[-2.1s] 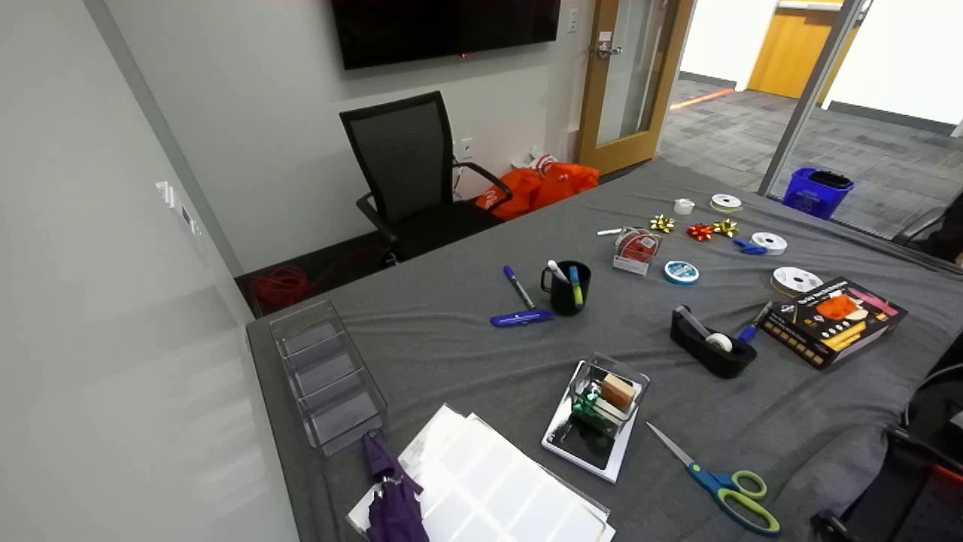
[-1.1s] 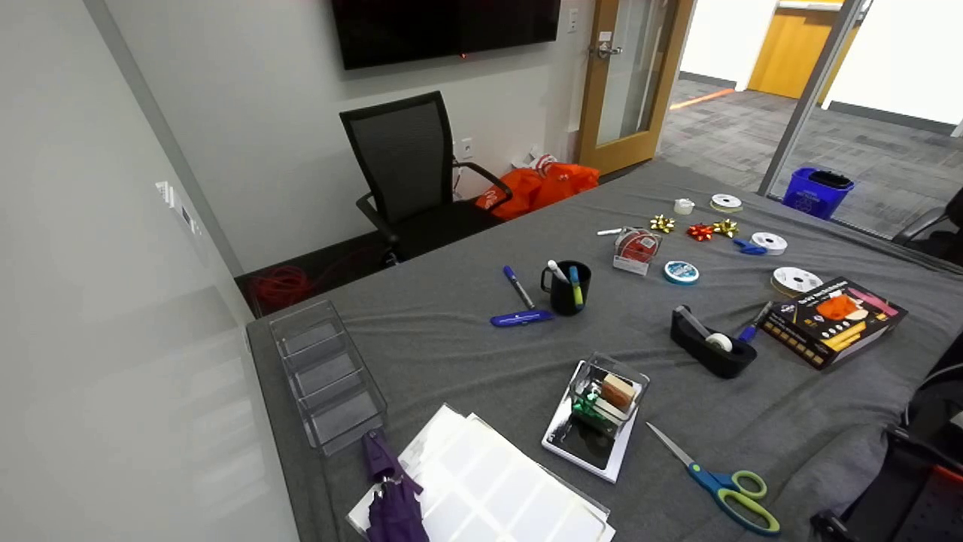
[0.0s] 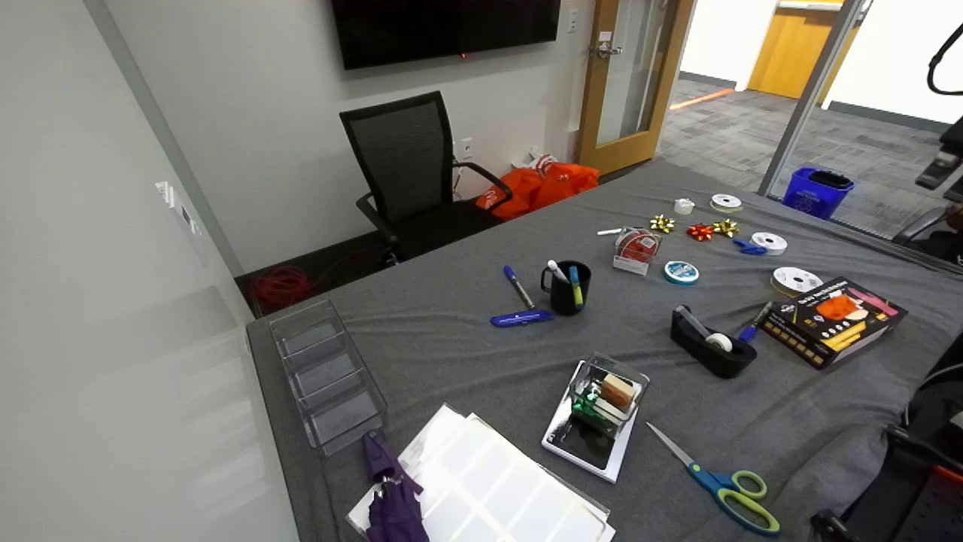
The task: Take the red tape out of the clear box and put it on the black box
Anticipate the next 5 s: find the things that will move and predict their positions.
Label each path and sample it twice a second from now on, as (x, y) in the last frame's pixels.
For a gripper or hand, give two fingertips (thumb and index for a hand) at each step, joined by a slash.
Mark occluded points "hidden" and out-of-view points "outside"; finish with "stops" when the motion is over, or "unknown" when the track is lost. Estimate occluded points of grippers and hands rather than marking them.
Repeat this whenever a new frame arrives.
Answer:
human hand: outside (931, 206)/(906, 213) (913, 214)/(887, 222) outside outside (928, 183)/(902, 190) (916, 196)/(892, 203) (916, 208)/(891, 213) (917, 214)/(891, 220) outside outside
gripper: (952, 196)/(928, 185) (859, 182)/(820, 159) (802, 177)/(760, 152) (786, 181)/(745, 155) (785, 187)/(742, 163) (749, 197)/(713, 176) (711, 210)/(687, 191) (689, 210)/(668, 190) (673, 212)/(652, 190) (670, 226)/(646, 205) (671, 227)/(647, 206)

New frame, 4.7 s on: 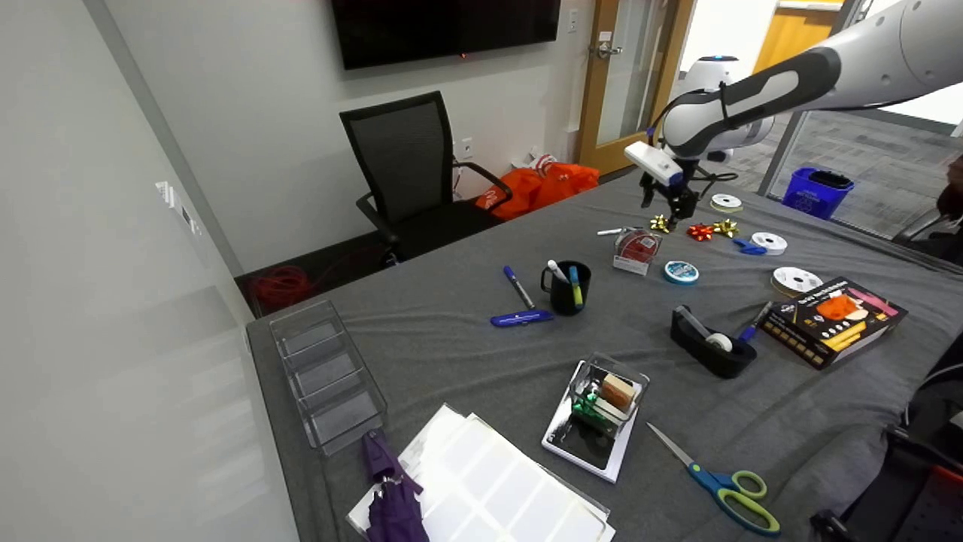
red tape spool: (638, 248) (638, 248) (638, 248) (638, 248) (638, 246) (638, 237) (649, 213) (686, 217) (732, 228) (771, 246) (805, 268)
gripper: (671, 227)/(647, 207) (670, 230)/(647, 209) (658, 243)/(638, 223) (648, 248)/(632, 231) (640, 251)/(634, 244) (642, 245)/(636, 239) (654, 216)/(648, 209) (693, 217)/(682, 212) (741, 229)/(728, 227) (781, 247)/(766, 248) (813, 268)/(799, 270)

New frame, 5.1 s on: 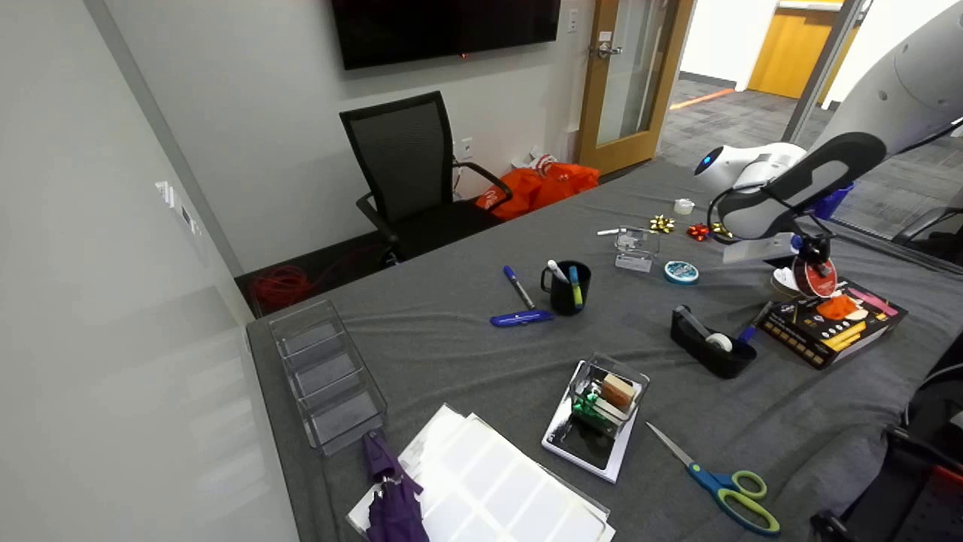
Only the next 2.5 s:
red tape spool: (814, 274) (832, 280) (849, 285) (858, 296) (853, 301) (845, 306)
gripper: (822, 273)/(808, 275) (846, 279)/(830, 281) (857, 282)/(840, 285) (870, 287)/(850, 290) (881, 284)/(833, 292) (843, 289)/(790, 289)

